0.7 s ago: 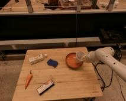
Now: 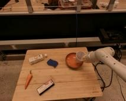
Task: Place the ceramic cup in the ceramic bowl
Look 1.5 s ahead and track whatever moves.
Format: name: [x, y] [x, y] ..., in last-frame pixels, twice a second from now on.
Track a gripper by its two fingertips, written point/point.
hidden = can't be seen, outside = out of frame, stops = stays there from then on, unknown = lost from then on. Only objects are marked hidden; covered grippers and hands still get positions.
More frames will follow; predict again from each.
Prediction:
light gray cup: [80, 57] [79, 58] [78, 59] [76, 59]
robot's right gripper: [84, 61]/[81, 58] [85, 63]/[79, 57] [83, 65]/[74, 57] [83, 65]/[74, 57]

